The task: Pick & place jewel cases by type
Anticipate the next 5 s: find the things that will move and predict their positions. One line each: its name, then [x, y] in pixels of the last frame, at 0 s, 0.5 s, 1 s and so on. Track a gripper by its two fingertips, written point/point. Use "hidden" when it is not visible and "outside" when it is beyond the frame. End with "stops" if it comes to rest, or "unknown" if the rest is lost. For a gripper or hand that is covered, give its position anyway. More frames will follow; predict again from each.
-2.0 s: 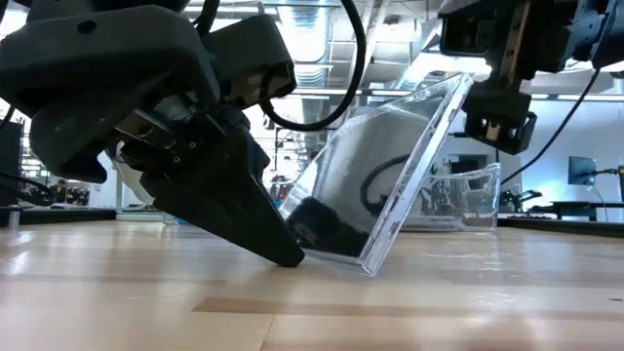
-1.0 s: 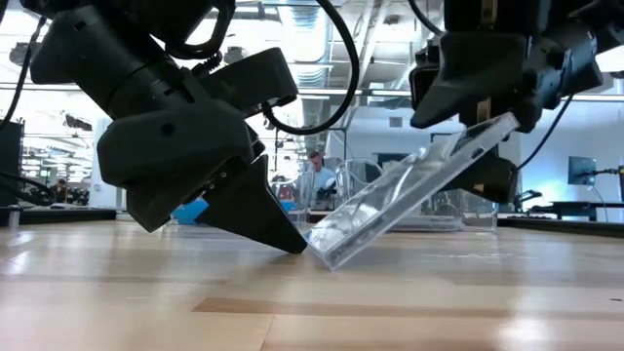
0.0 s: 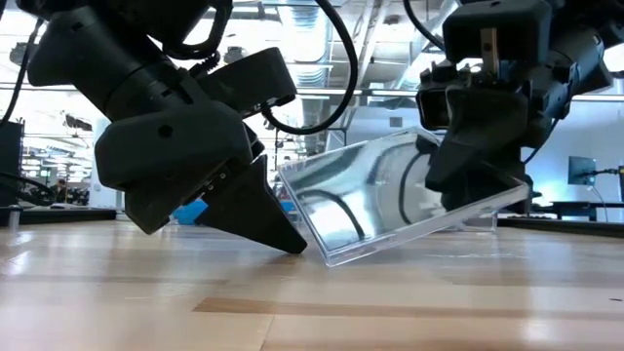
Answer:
clear jewel case: [396, 195] [388, 189] [373, 172] [380, 196] [386, 220] [393, 245] [381, 245] [383, 245] [400, 245] [406, 240] [405, 234]
robot's left gripper: [279, 289]/[279, 289] [277, 289]/[277, 289] [260, 268]/[260, 268] [262, 272]/[262, 272] [281, 263]/[281, 263] [268, 279]/[268, 279] [273, 277]/[273, 277] [259, 291]/[259, 291] stops
robot's right gripper: [431, 189]/[434, 204] [417, 191]/[421, 203] [392, 117]/[395, 127] [400, 127]/[402, 131] [453, 200]/[463, 215] [443, 223]/[459, 245] [431, 232]/[448, 260] [437, 226]/[452, 258] [448, 200]/[458, 238] [463, 174]/[467, 220] [462, 158]/[463, 209]

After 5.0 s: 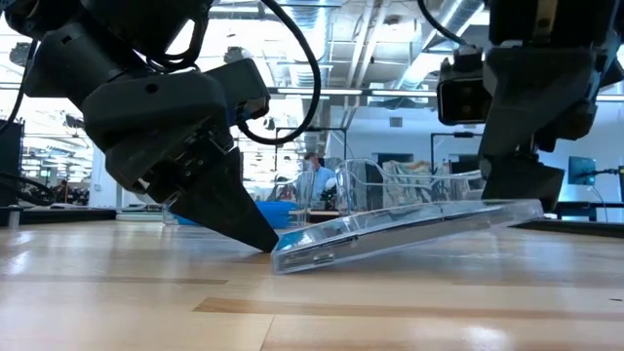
clear jewel case: [405, 234] [399, 221] [398, 199] [408, 186] [403, 186] [409, 182] [406, 185] [393, 195] [389, 192] [382, 190] [370, 184]
robot's left gripper: [256, 294]/[256, 294] [256, 294]/[256, 294] [257, 293]/[257, 293] [259, 291]/[259, 291] [261, 290]/[261, 290] [268, 290]/[268, 290] [271, 287]/[271, 287] [281, 275]/[281, 275] stops
robot's right gripper: [462, 158]/[463, 209] [464, 141]/[462, 197] [443, 89]/[442, 149] [421, 83]/[422, 139] [423, 93]/[424, 146] [424, 104]/[425, 137] [422, 114]/[422, 134] [419, 137]/[420, 148] [414, 138]/[415, 148] [411, 142]/[413, 151] [399, 142]/[402, 149]

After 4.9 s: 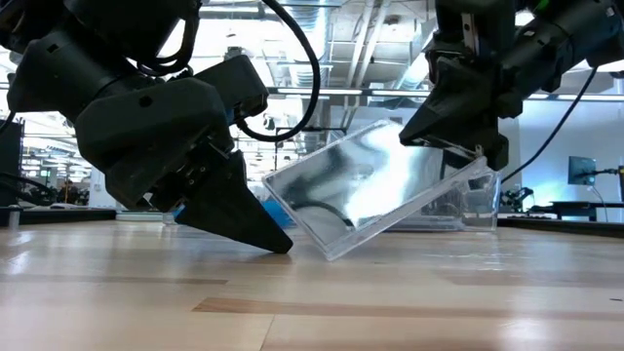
clear jewel case: [372, 185] [361, 176] [355, 164] [348, 140] [341, 117] [364, 82] [412, 94] [418, 122] [411, 138] [401, 158] [398, 169]
robot's right gripper: [402, 143]/[404, 151] [394, 138]/[397, 144] [388, 127]/[390, 131] [380, 110]/[381, 114] [372, 105]/[374, 110] [395, 54]/[396, 59] [444, 67]/[446, 69] [445, 96]/[448, 98] [423, 109]/[426, 112] [418, 130]/[420, 133] [411, 142]/[413, 145]

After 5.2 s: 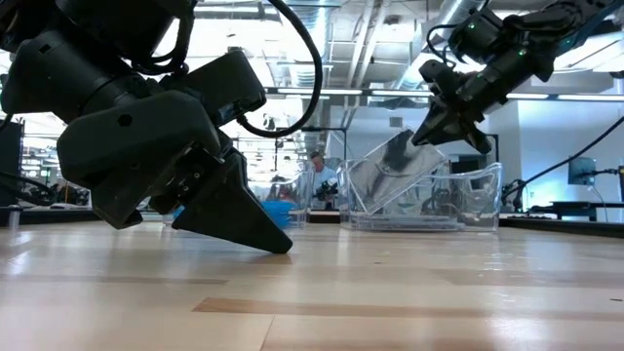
clear jewel case: [398, 169] [399, 175] [402, 212] stops
robot's left gripper: [279, 271]/[279, 271] [279, 271]/[279, 271] [279, 271]/[279, 271] [281, 269]/[281, 269] [343, 196]/[343, 196] [444, 49]/[444, 49] outside outside [205, 29]/[205, 29] [172, 36]/[172, 36] [145, 35]/[145, 35]
robot's right gripper: [411, 142]/[414, 146] [409, 139]/[416, 148] [411, 142]/[419, 151] [405, 128]/[411, 135] [424, 52]/[423, 62] [443, 20]/[437, 31] outside/[465, 3] [483, 2]/[473, 14] [478, 7]/[469, 18] [478, 13]/[469, 24] [492, 40]/[483, 49]

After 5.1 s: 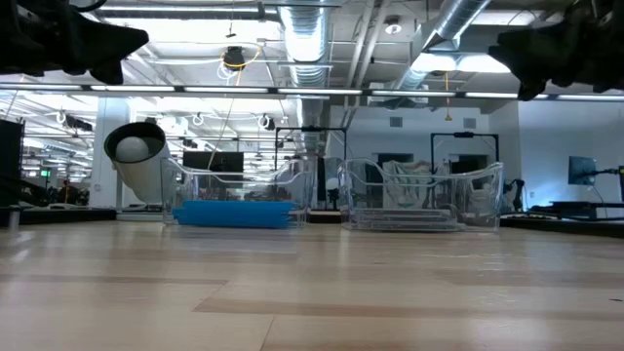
robot's left gripper: [144, 37]/[144, 37] [136, 29]/[136, 29] [133, 13]/[133, 13] [153, 58]/[153, 58] [151, 75]/[151, 75] stops
robot's right gripper: [496, 39]/[488, 49] [503, 50]/[492, 60] [501, 57]/[491, 66] [498, 67]/[489, 75] [499, 77]/[489, 85] [505, 76]/[494, 85] stops

